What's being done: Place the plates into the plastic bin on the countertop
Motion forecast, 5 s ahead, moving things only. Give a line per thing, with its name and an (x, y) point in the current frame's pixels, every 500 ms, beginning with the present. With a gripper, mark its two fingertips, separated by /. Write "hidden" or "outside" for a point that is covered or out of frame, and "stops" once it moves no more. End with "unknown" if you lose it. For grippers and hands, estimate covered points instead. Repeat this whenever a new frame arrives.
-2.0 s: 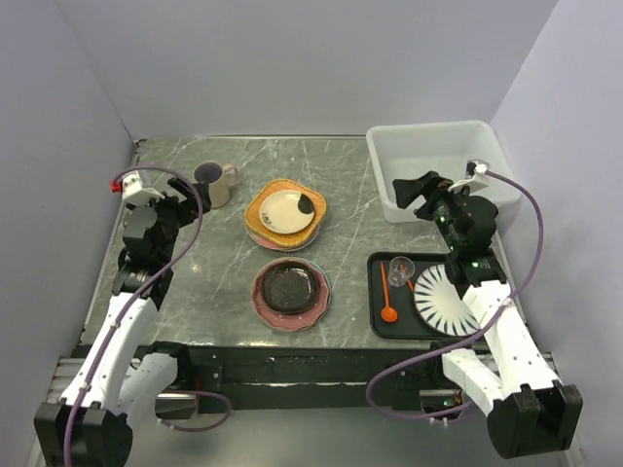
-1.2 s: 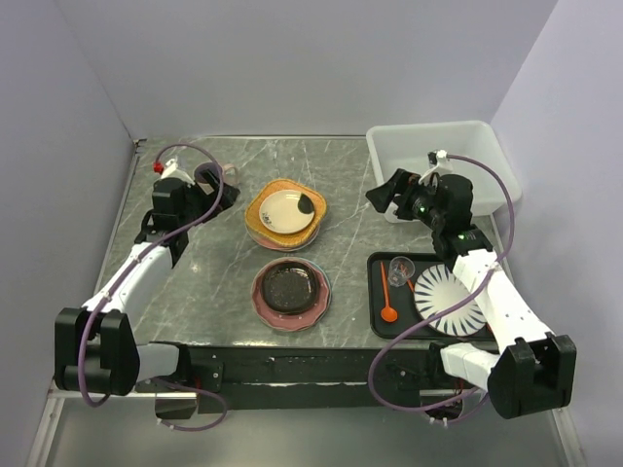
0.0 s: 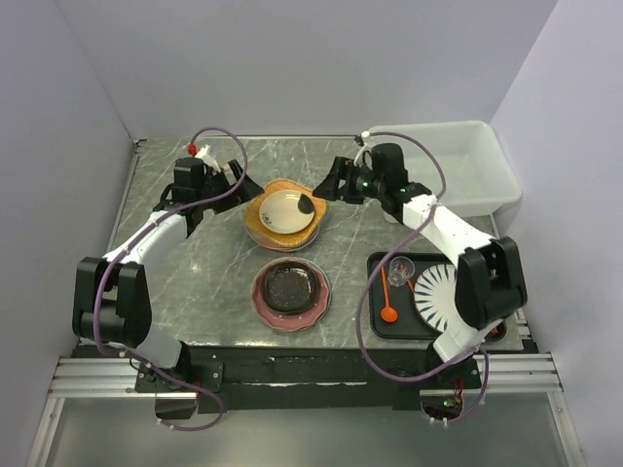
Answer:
robot's left gripper: (239, 200)/(262, 190) (237, 200)/(260, 190) (235, 201)/(259, 190) (235, 201)/(259, 190) (235, 201)/(259, 190) (235, 201)/(259, 190) (235, 201)/(259, 191) (238, 205)/(262, 194) (251, 201)/(271, 190) (262, 207)/(276, 197) (272, 210)/(282, 204)
robot's right gripper: (314, 192)/(332, 195) (299, 192)/(315, 195) (303, 199)/(316, 201) (304, 204)/(315, 206) (305, 205)/(313, 206) (308, 205)/(314, 206) (312, 204)/(312, 204) stops

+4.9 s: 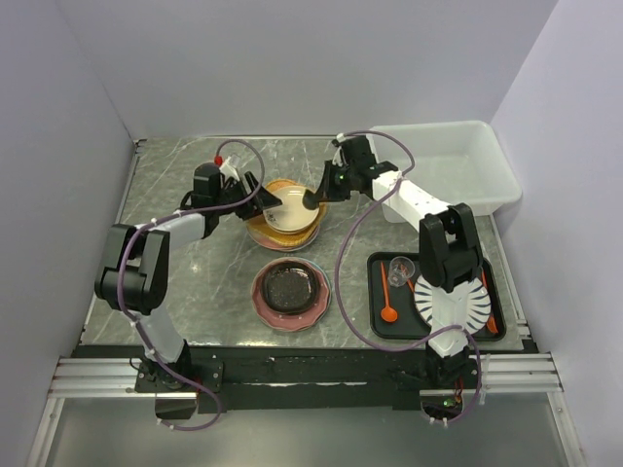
cream plate with black patch: (291, 208) (294, 209) (297, 213) (291, 201) (292, 198) (292, 197) (291, 199) (292, 200) (297, 195) (323, 180) (359, 167)
robot's left gripper: (270, 209)/(281, 202) (277, 209)/(277, 208) (280, 212)/(281, 212) (274, 200)/(275, 200) (276, 199)/(276, 199) (275, 198)/(276, 198) (265, 203)/(278, 194) (257, 199)/(273, 190) (250, 196)/(269, 187) stops
robot's right gripper: (314, 200)/(315, 200) (315, 201)/(318, 201) (305, 188)/(324, 193) (306, 193)/(322, 198) (305, 190)/(309, 192) (308, 192)/(308, 192) (306, 193)/(307, 194) (307, 195)/(307, 195) (313, 189)/(313, 189) (343, 176)/(343, 177) (377, 166)/(377, 167)

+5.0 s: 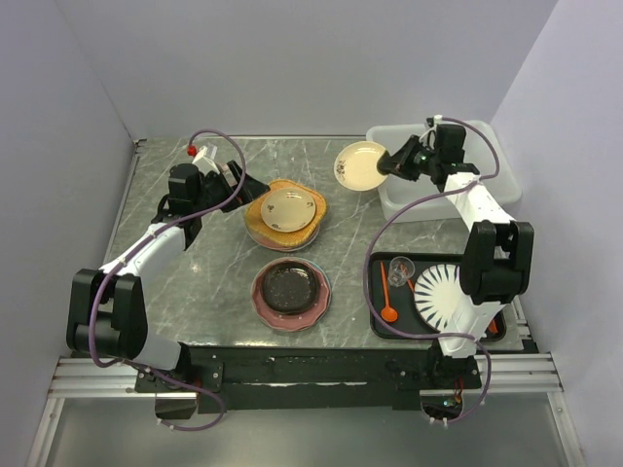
cream plate with black patch: (362, 165) (390, 160) (406, 159) (408, 161) (409, 164) (409, 169) (409, 175) (408, 179) stops
robot's left gripper: (249, 196)/(268, 187) (250, 196)/(269, 188) (250, 198)/(269, 189) (251, 199)/(270, 190) (251, 199)/(270, 190) (252, 201)/(271, 192) (254, 206)/(273, 196) (256, 206)/(274, 195) (258, 205)/(276, 195) (258, 212)/(277, 202) (263, 213)/(281, 203)
robot's right gripper: (382, 166)/(382, 166) (409, 162)/(410, 162) (425, 162)/(425, 163) (426, 164)/(426, 164) (427, 169)/(427, 170) (424, 174)/(425, 174) (424, 175)/(424, 175) (419, 170)/(429, 179) (417, 168)/(435, 182) (417, 149)/(436, 164) (404, 143)/(423, 157)

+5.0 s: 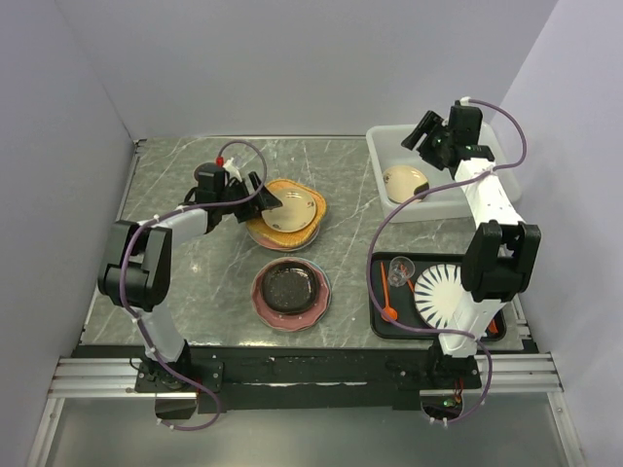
beige floral plate: (289, 210) (298, 208) (299, 207) (299, 207) (299, 207) (299, 207) (299, 206) (300, 205) (300, 206) (300, 205) (301, 199)
robot's left gripper: (264, 213)/(281, 204) (272, 213)/(273, 213) (273, 214)/(273, 214) (273, 214)/(273, 214) (273, 214)/(273, 214) (273, 214)/(273, 214) (273, 214)/(273, 214) (273, 214)/(273, 214) (274, 214)/(274, 214) (264, 208)/(279, 201) (260, 205)/(279, 197)
robot's right gripper: (404, 143)/(423, 157) (403, 143)/(422, 156) (401, 141)/(421, 154) (347, 153)/(367, 159) (328, 187)/(346, 192) (320, 196)/(337, 199) (319, 204)/(332, 206) (323, 203)/(324, 203) (323, 202)/(323, 202) (323, 200)/(323, 200) (324, 193)/(324, 193)

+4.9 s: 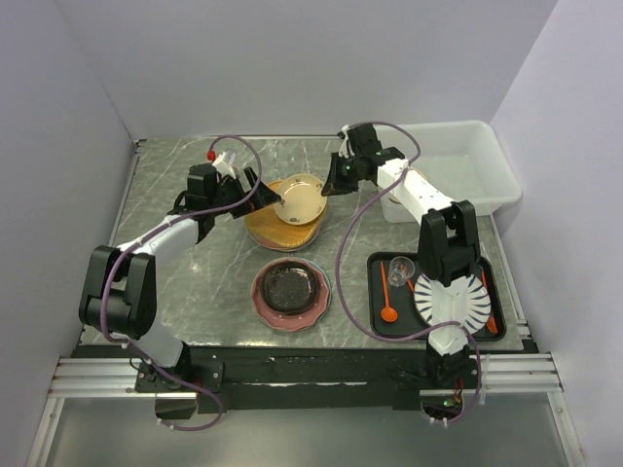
beige floral plate: (300, 199) (307, 192) (331, 175) (360, 162) (386, 160) (402, 158) (410, 158) (412, 162) (410, 173) (408, 180) (408, 183)
robot's right gripper: (323, 194)/(323, 194) (330, 188)/(330, 188) (353, 173)/(353, 173) (385, 163)/(385, 163) (412, 164)/(412, 164) (424, 169)/(424, 169) (433, 169)/(433, 169) (435, 170)/(435, 170) (431, 183)/(431, 183) (424, 187)/(425, 188) (419, 181)/(431, 190)

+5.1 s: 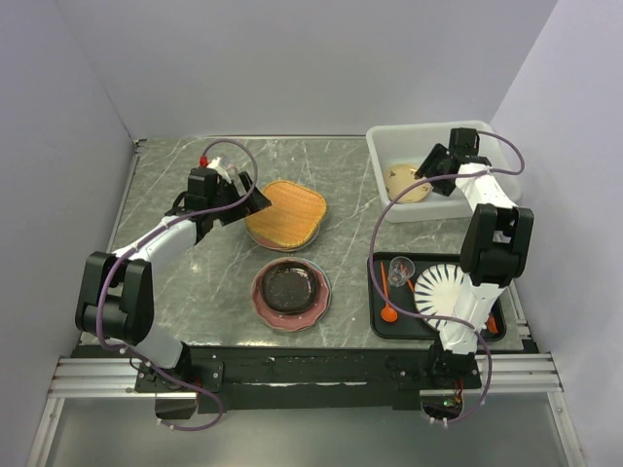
orange woven square plate: (285, 213) (285, 213) (285, 213) (286, 213) (287, 214) (292, 216) (296, 217) (296, 217) (296, 215) (298, 203) (299, 193)
robot's left gripper: (246, 213)/(269, 202) (238, 216)/(263, 205) (238, 215)/(260, 204) (243, 216)/(263, 205) (248, 220)/(266, 209) (259, 219)/(268, 212) (264, 221)/(266, 219) (264, 215)/(266, 214) (266, 211)/(268, 210) (265, 198)/(265, 197) (265, 190)/(265, 189)
robot's right gripper: (417, 178)/(433, 190) (408, 155)/(428, 168) (393, 155)/(413, 167) (378, 157)/(399, 167) (375, 159)/(394, 169) (365, 158)/(383, 167) (349, 161)/(366, 168) (347, 161)/(364, 168) (344, 162)/(363, 169) (340, 168)/(357, 176) (328, 176)/(344, 183)

